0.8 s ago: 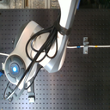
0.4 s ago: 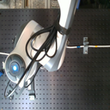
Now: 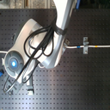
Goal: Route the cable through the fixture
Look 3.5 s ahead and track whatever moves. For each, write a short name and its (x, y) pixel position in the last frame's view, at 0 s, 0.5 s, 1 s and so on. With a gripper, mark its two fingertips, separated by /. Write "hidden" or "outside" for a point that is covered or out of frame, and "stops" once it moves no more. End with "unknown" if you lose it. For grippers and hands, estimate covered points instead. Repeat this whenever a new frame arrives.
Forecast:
white cable with colored marks: (52, 53) (52, 52) (52, 51) (52, 51) (51, 50) (51, 49) stops
robot's right gripper: (35, 58)/(36, 57) (34, 54)/(35, 53) (31, 49)/(32, 49) (32, 47)/(32, 46) (31, 45)/(31, 44) (27, 43)/(28, 42) (28, 44)/(28, 43) (28, 47)/(29, 46)

